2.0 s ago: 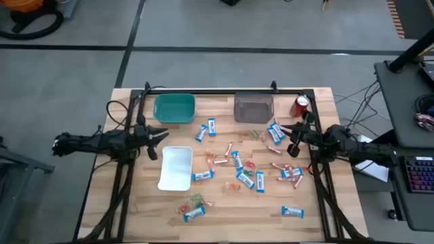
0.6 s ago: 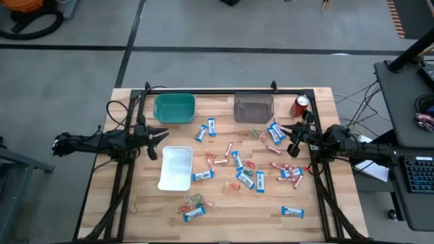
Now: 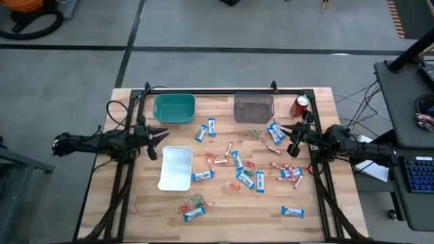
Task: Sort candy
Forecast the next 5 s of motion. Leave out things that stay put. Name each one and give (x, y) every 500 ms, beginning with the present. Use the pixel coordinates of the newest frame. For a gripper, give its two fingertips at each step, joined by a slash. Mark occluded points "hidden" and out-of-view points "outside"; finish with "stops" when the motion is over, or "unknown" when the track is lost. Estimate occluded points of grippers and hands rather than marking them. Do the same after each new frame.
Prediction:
robot's left gripper: (168, 130)/(169, 133) (168, 130)/(169, 133) (167, 127)/(168, 129) (167, 127)/(168, 129) (165, 124)/(165, 126) (163, 121)/(163, 124) (162, 121)/(163, 124) (161, 120)/(162, 123) (172, 129)/(172, 132) (200, 135)/(201, 138) (209, 143)/(211, 146)
robot's right gripper: (277, 128)/(276, 130) (281, 118)/(280, 120) (275, 128)/(274, 131) (273, 138)/(273, 141) (273, 142)/(273, 144) (274, 148)/(275, 150) (274, 151)/(275, 153) (273, 143)/(273, 141) (277, 141)/(276, 139) stops

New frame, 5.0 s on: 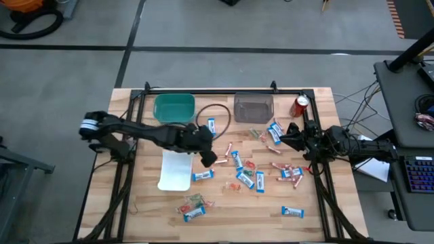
robot's left gripper: (209, 143)/(211, 146) (204, 144)/(206, 146) (208, 138)/(210, 140) (207, 135)/(213, 140) (202, 132)/(207, 137) (197, 131)/(202, 136) (199, 131)/(204, 136) (199, 134)/(202, 136) (202, 137)/(202, 137) (199, 134)/(199, 134) (173, 115)/(173, 115)

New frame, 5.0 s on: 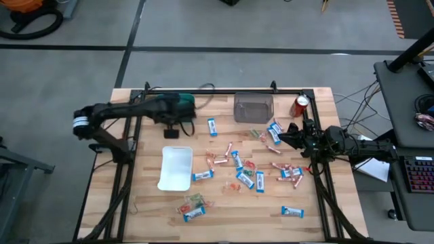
robot's left gripper: (173, 115)/(173, 115) (169, 102)/(169, 103) (170, 101)/(170, 105) (182, 123)/(183, 125) (190, 141)/(191, 143) (192, 148)/(193, 150) (194, 145)/(195, 147) stops
robot's right gripper: (275, 138)/(275, 137) (275, 138)/(275, 137) (275, 137)/(275, 136) (268, 141)/(268, 140) (270, 146)/(271, 145) (276, 156)/(277, 155) (278, 169)/(281, 165) (273, 168)/(276, 163) (272, 166)/(272, 166) (264, 164)/(264, 164) (238, 142)/(238, 142)

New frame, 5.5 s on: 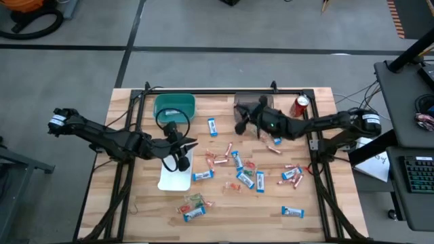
pink candy roll: (236, 104) (246, 99) (247, 101) hidden (241, 111) stops
robot's left gripper: (197, 140)/(197, 142) (196, 139)/(197, 142) (196, 139)/(197, 141) (196, 139)/(197, 141) (198, 139)/(199, 141) (209, 156)/(209, 159) (216, 155)/(215, 162) (215, 151)/(214, 157) (214, 150)/(213, 155) (213, 152)/(213, 152) (214, 150)/(214, 150)
robot's right gripper: (236, 103)/(236, 103) (248, 98)/(249, 98) (249, 100)/(249, 100) (248, 102)/(251, 100) (244, 113)/(247, 110) (252, 151)/(252, 147) (259, 169)/(260, 164) stops

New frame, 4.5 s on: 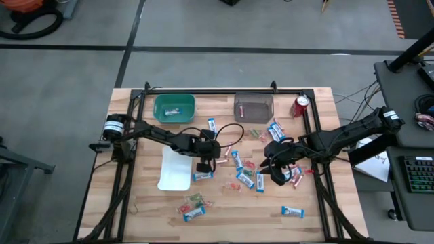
robot's left gripper: (213, 152)/(213, 152) (214, 150)/(214, 150) (216, 154)/(216, 155) (215, 152)/(214, 158) (215, 152)/(214, 154) (214, 152)/(214, 152) (204, 158)/(204, 158) (177, 164)/(177, 164) (177, 162)/(177, 162) (182, 158)/(182, 158) (184, 158)/(184, 159)

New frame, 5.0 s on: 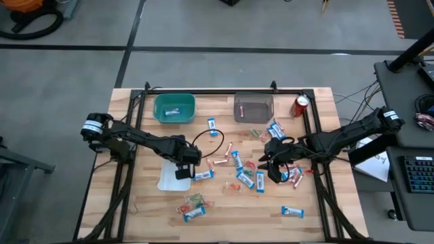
robot's left gripper: (184, 158)/(184, 159) (179, 156)/(180, 159) (195, 152)/(195, 155) (198, 155)/(198, 158) (199, 154)/(199, 157) (199, 153)/(199, 157) (204, 159)/(204, 162) (201, 166)/(202, 170) stops
robot's right gripper: (258, 167)/(259, 161) (258, 167)/(259, 161) (261, 160)/(264, 157) (273, 158)/(277, 153) (274, 155)/(278, 151) (275, 154)/(275, 153) (270, 158)/(270, 157) (250, 145)/(250, 145) (249, 109)/(249, 109) (256, 106)/(256, 106) (263, 107)/(264, 107)

